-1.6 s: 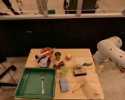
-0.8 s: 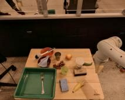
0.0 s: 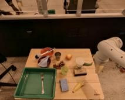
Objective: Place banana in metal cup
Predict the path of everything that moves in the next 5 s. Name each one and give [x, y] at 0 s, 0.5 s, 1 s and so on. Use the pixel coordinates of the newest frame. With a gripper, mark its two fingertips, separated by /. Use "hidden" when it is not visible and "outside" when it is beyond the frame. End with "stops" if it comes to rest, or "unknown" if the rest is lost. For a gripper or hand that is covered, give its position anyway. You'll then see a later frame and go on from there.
robot's right gripper: [97, 72]/[93, 58] [97, 75]/[95, 61] [97, 79]/[95, 64] [97, 83]/[95, 68] [95, 86]/[94, 71] [92, 88]/[91, 73] [89, 90]/[88, 75] [87, 91]/[86, 76] [85, 92]/[85, 77] [85, 92]/[85, 78] [86, 90]/[85, 82]

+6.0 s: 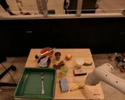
robot's right gripper: [85, 84]/[85, 81] [85, 90]/[84, 78] [85, 93]/[83, 77] [84, 93]/[81, 77] [81, 93]/[77, 78] [80, 93]/[76, 79] [81, 93]/[78, 79] [82, 93]/[78, 79] [81, 93]/[78, 79] [80, 93]/[77, 81] [79, 89]/[78, 85]

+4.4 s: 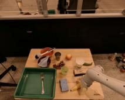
yellow banana: [78, 87] [77, 85] [77, 84] [76, 82] [76, 80] [75, 79] [75, 77] [72, 76] [68, 75] [65, 73] [62, 72]
robot's right gripper: [81, 93]/[77, 80] [79, 90]/[77, 84] [78, 88]/[78, 87] [79, 87]/[79, 86] [79, 85]/[79, 84] [79, 81]/[79, 80] [77, 77]/[77, 76] [75, 71]/[75, 70] [72, 66]/[71, 65] [69, 62]/[69, 61] [67, 57]/[66, 56]

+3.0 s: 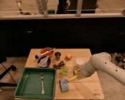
yellow banana: [75, 77] [72, 76] [68, 75] [65, 73] [62, 72] [59, 70] [55, 69] [52, 67] [49, 66] [46, 64] [44, 64]
robot's right gripper: [77, 77]/[77, 76] [75, 71]/[75, 70] [72, 66]/[71, 65] [69, 62]/[69, 61] [67, 57]/[66, 56] [65, 55]/[64, 54] [61, 54]/[61, 53] [57, 57]/[56, 57] [53, 59]/[53, 58] [49, 61]/[48, 60] [46, 62]/[46, 62]

